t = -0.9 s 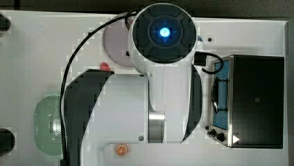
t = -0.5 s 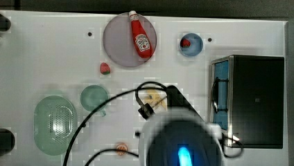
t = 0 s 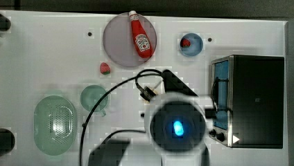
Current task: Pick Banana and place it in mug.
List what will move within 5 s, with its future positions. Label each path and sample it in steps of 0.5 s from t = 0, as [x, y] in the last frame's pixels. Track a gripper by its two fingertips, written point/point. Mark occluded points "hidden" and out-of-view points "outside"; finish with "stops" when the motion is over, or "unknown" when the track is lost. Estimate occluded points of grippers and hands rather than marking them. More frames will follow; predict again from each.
peeled yellow banana: [155, 100] hidden hidden hidden hidden [160, 97] hidden hidden [77, 106] hidden hidden
gripper: [174, 118]/[152, 97] [166, 112]/[146, 104] [166, 103]/[146, 100] [166, 104]/[149, 102] [158, 102]/[149, 101] [164, 102]/[154, 101] [170, 101]/[158, 99] [127, 109]/[115, 106] [89, 121]/[78, 117] [84, 115]/[75, 110] [92, 107]/[81, 100]

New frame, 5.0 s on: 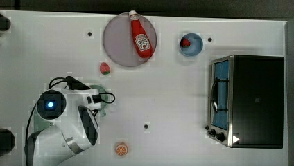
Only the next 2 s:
gripper: [91, 107]/[81, 101] [99, 108]/[82, 96] [110, 109]/[93, 94] [158, 105]/[141, 75] [191, 124]/[177, 90]

